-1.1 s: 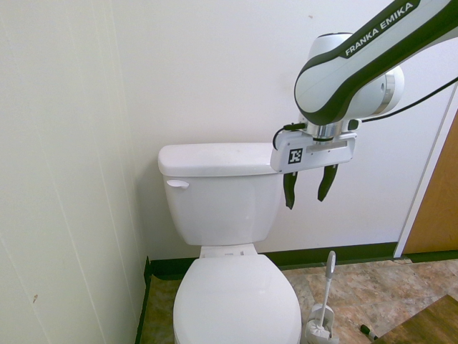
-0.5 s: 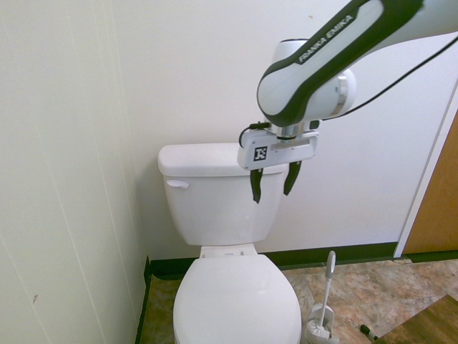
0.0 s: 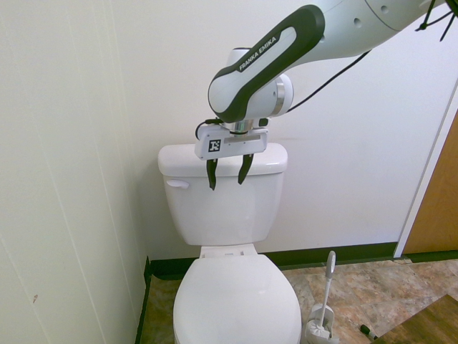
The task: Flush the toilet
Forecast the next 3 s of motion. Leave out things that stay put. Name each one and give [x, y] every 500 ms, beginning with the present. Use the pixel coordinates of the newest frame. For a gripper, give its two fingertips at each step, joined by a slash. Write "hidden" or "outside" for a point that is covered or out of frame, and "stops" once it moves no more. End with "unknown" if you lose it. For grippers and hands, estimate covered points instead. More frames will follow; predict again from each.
robot gripper: [213, 190]/[240, 183] [198, 186]/[225, 181] [175, 185]/[200, 179] [171, 182]/[186, 179] [171, 182]/[176, 181] [171, 185]/[173, 185] [173, 190]/[175, 189]

